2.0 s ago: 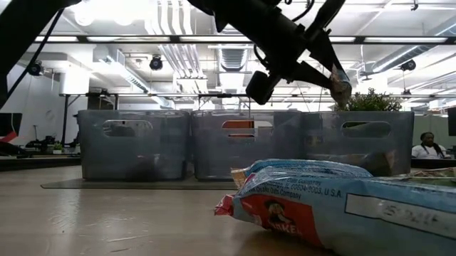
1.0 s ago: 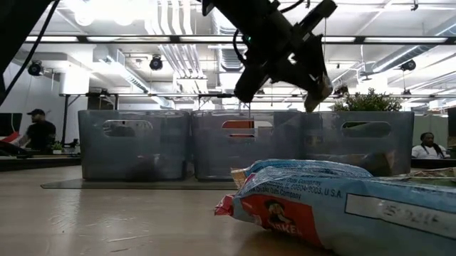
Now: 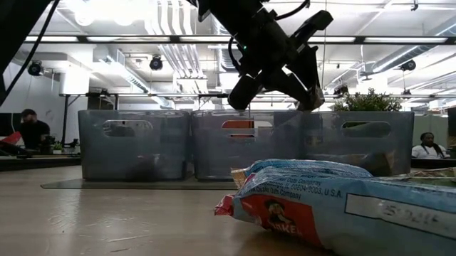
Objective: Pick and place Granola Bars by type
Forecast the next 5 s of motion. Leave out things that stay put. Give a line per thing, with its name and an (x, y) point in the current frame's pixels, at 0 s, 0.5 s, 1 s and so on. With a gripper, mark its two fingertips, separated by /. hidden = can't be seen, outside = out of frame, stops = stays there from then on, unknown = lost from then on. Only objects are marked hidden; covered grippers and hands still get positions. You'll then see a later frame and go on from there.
brown wrapped granola bar: (311, 104) (318, 121) (324, 138) (330, 151) stops
robot's left gripper: (309, 101)/(313, 96) (306, 105)/(316, 94) (307, 106)/(318, 94) (303, 111)/(318, 94) (307, 108)/(318, 97) (309, 60)/(309, 59) outside outside outside outside outside

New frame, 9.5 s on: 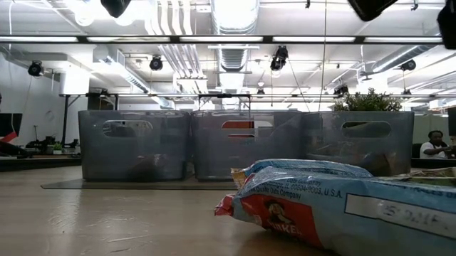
blue wrapped granola bar: (435, 179) (435, 179) (435, 179) (435, 179) (435, 178) (428, 140) (390, 35) (322, 21) (264, 30) (255, 52) (254, 73)
robot's right gripper: outside outside outside outside outside outside (411, 31)/(414, 39) outside/(303, 1) (251, 41)/(256, 44) (248, 57)/(252, 60) (245, 78)/(250, 81)

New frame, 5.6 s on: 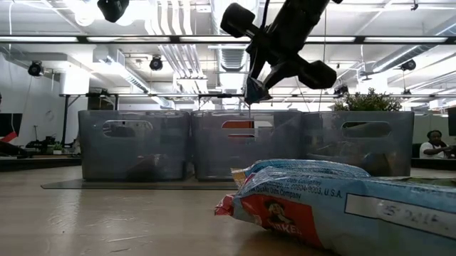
blue wrapped granola bar: (255, 92) (254, 92) (242, 157) stops
robot's right gripper: (246, 97)/(251, 100) (245, 97)/(249, 100) (240, 95)/(255, 105) (242, 96)/(254, 104) (232, 84)/(232, 85) (194, 1)/(194, 1) outside outside outside outside outside

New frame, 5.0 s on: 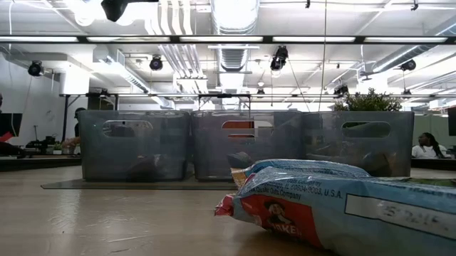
robot's left gripper: outside (166, 5)/(166, 5) (169, 11)/(169, 10) (165, 33)/(169, 26) (181, 57)/(184, 52) (182, 80)/(185, 77) (176, 110)/(177, 108) (170, 133)/(171, 132) (169, 146)/(169, 146) (166, 157)/(165, 157) (163, 162)/(163, 163)
robot's right gripper: outside outside outside (313, 4)/(313, 4) (310, 15)/(310, 15) (310, 17)/(310, 17) (311, 26)/(311, 26) (313, 31)/(313, 31) stops

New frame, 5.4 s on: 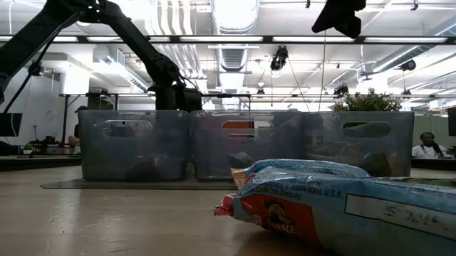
red wrapped granola bar: hidden hidden hidden hidden hidden (185, 91) (181, 46) (174, 42) (161, 66) (158, 99) (157, 119)
robot's left gripper: (163, 162)/(163, 163) (161, 162)/(162, 163) (157, 155)/(157, 155) (163, 128)/(163, 128) (156, 114)/(156, 112) (166, 92)/(166, 90) (161, 40)/(163, 37) (161, 35)/(166, 33) (147, 69)/(153, 68) (155, 114)/(161, 113) (149, 120)/(155, 119)

